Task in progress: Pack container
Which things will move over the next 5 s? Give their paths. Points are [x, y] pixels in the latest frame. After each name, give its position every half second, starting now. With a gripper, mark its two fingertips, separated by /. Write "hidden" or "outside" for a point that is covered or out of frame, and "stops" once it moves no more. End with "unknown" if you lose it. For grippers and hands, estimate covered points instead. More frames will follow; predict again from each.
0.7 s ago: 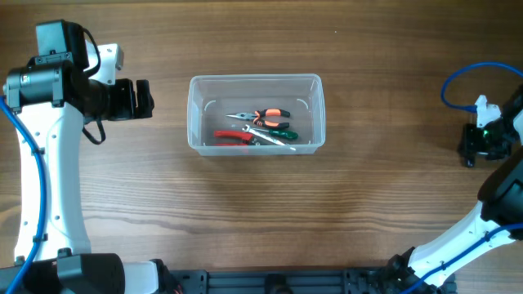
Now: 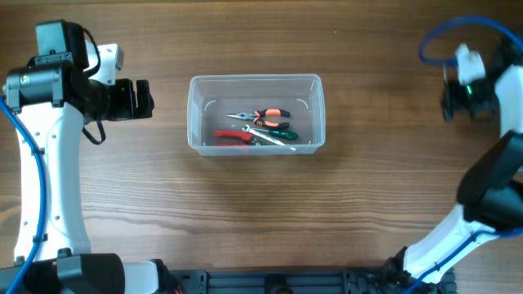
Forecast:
red and black screwdriver: [446, 97] [310, 89] [262, 98] [260, 106] stops
robot's left gripper: [108, 108]/[153, 104] [108, 108]/[153, 104] [108, 108]/[153, 104] [108, 108]/[153, 104] [112, 53]/[158, 50] [118, 29]/[169, 30] [123, 142]/[170, 141] [121, 148]/[167, 146] [126, 151]/[170, 150] stops
robot's right gripper: [441, 97]/[446, 97] [277, 77]/[278, 71] [269, 105]/[269, 100] [266, 115]/[268, 95] outside outside [381, 142]/[430, 130] [377, 148]/[423, 136] [372, 159]/[421, 143] [389, 143]/[435, 146] [389, 146]/[432, 152]

